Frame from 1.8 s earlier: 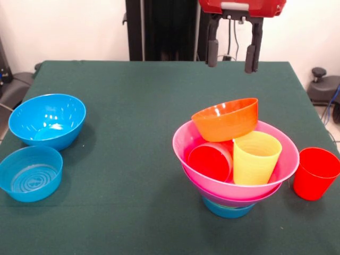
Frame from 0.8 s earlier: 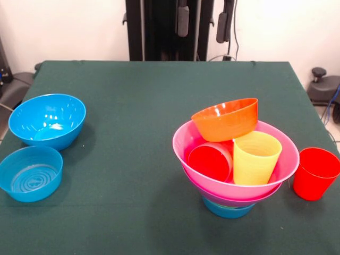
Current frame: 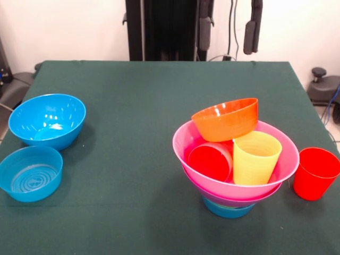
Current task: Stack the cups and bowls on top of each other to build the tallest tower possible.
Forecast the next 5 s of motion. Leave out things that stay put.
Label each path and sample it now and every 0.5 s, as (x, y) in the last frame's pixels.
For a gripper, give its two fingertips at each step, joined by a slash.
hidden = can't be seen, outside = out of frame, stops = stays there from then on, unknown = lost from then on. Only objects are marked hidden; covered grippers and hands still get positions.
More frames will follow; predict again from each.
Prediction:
gripper: (243, 53)/(209, 49) (247, 75)/(213, 71) (246, 99)/(211, 94) (243, 123)/(210, 117) (253, 128)/(220, 122) (287, 123)/(252, 118) (291, 122)/(255, 117) (280, 118)/(244, 113) (277, 101)/(240, 96) (274, 94)/(238, 89) (271, 97)/(236, 92)

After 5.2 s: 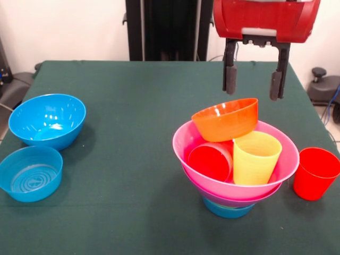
gripper: (269, 99)/(236, 94) (264, 116)/(233, 111) (254, 142)/(225, 136) (247, 147)/(220, 140) (247, 130)/(220, 124) (258, 93)/(228, 87) (272, 79)/(239, 73) (271, 81)/(240, 76) (265, 89)/(237, 84) (252, 94)/(225, 89) (246, 99)/(218, 94)

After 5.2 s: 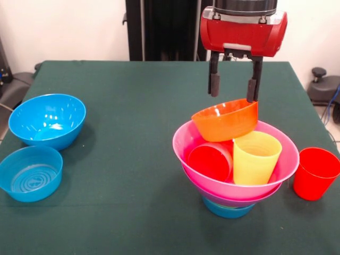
gripper: (247, 102)/(219, 97) (250, 102)/(222, 97) (257, 107)/(228, 102) (259, 132)/(231, 127) (256, 142)/(230, 137) (260, 133)/(233, 129) (271, 112)/(243, 108) (281, 106)/(252, 102) (279, 109)/(250, 105) (275, 109)/(247, 105) (271, 109)/(244, 105)

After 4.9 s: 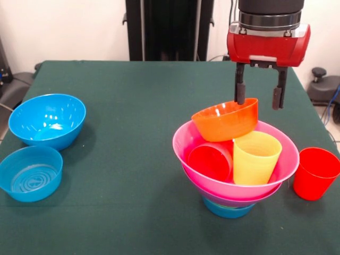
orange bowl: (226, 120) (226, 119) (225, 118) (217, 117) (212, 117) (211, 114) (218, 108) (225, 101) (228, 108) (234, 121) (237, 127)
yellow cup: (256, 159) (256, 159) (256, 159) (255, 154) (256, 150) (256, 150) (257, 151) (257, 151) (257, 151) (258, 152) (259, 155)
translucent red cup: (211, 160) (211, 160) (211, 160) (213, 161) (217, 161) (216, 161) (217, 161) stops
gripper: (273, 109)/(245, 105) (257, 114)/(232, 109) (246, 123)/(222, 117) (244, 130)/(221, 125) (241, 129)/(227, 126) (241, 126)/(241, 126) (246, 121)/(246, 121) (254, 113)/(254, 113) (258, 121)/(258, 121) (268, 142)/(268, 142) (267, 146)/(267, 146)

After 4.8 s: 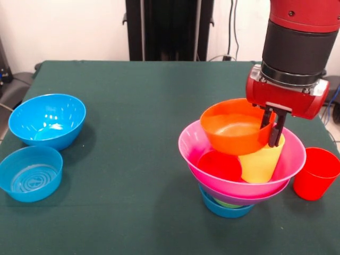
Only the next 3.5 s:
orange bowl: (237, 126) (238, 127) (243, 124) (255, 120) (255, 121) (251, 121) (249, 120) (241, 115)
gripper: (268, 145)/(268, 145) (270, 146)/(270, 146) (273, 143)/(273, 143) (283, 138)/(283, 138) (305, 139)/(282, 131) (300, 139)/(273, 129) (301, 137)/(274, 128) (315, 104)/(285, 96)

